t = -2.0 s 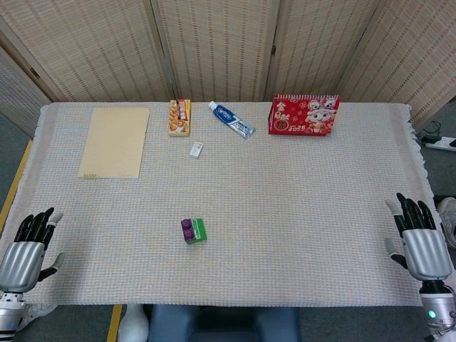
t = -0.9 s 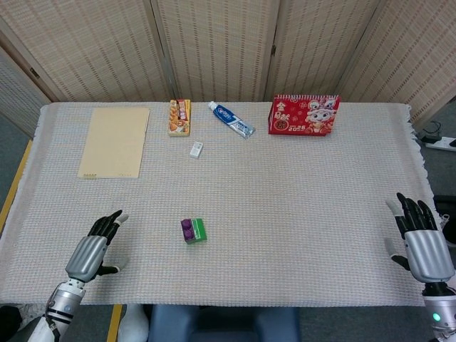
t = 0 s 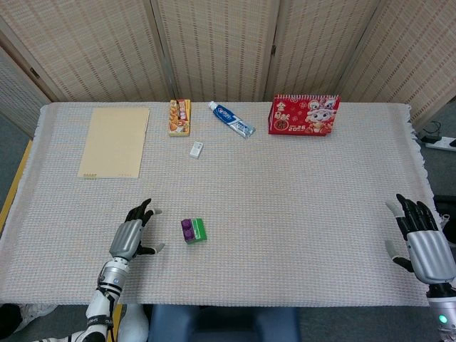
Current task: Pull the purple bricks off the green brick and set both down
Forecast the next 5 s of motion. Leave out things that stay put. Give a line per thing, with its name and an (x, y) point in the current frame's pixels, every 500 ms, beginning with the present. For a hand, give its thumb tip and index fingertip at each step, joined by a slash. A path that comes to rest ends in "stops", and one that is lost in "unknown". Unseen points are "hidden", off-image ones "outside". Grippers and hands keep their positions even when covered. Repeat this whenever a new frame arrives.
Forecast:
purple brick: (188, 230) (188, 230) (188, 230) (188, 230) (188, 230) (188, 229) (189, 226) (183, 222) (188, 215) (190, 213) (193, 213)
green brick: (197, 231) (197, 231) (197, 231) (197, 231) (197, 231) (197, 229) (199, 226) (196, 221) (202, 214) (204, 213) (207, 213)
left robot hand: (163, 244)/(161, 211) (178, 249)/(175, 217) (188, 245)/(183, 213) (191, 243)/(187, 213) (190, 242)/(187, 217) (191, 241)/(187, 217) (192, 239)/(187, 214) (187, 234)/(183, 209) (192, 228)/(187, 202) (194, 226)/(190, 201) (197, 226)/(192, 200)
right robot hand: (387, 241)/(387, 202) (390, 242)/(390, 202) (393, 243)/(393, 202) (395, 242)/(397, 202) (395, 242)/(397, 202) (394, 242)/(395, 202) (391, 242)/(392, 202) (339, 236)/(336, 198) (278, 239)/(271, 202) (250, 233)/(244, 197) (235, 229)/(228, 196)

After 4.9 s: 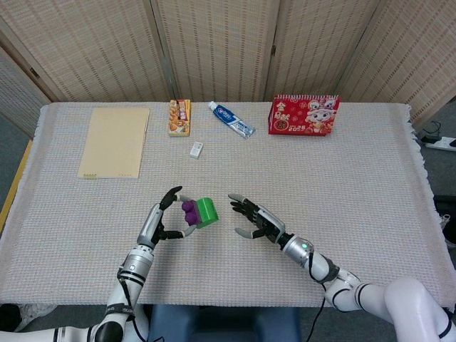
purple brick: (191, 212) (200, 216) (207, 213) (206, 212) (206, 214) (207, 215) (205, 212) (196, 202) (173, 205) (160, 216) (166, 225)
green brick: (205, 212) (214, 216) (220, 213) (220, 212) (221, 214) (223, 215) (224, 215) (228, 215) (243, 215) (276, 217) (286, 219)
left robot hand: (195, 225)/(190, 199) (204, 229)/(200, 203) (210, 225)/(206, 199) (210, 224)/(206, 198) (209, 226)/(207, 200) (210, 228)/(207, 202) (208, 225)/(205, 198) (199, 214)/(195, 187) (175, 217)/(173, 192) (162, 228)/(160, 204) (165, 234)/(163, 197)
right robot hand: (236, 229)/(229, 195) (232, 228)/(224, 198) (223, 233)/(220, 204) (222, 232)/(219, 203) (224, 229)/(217, 200) (225, 228)/(219, 200) (227, 227)/(223, 200) (232, 227)/(227, 201) (251, 227)/(242, 200) (282, 228)/(274, 203) (293, 234)/(284, 206)

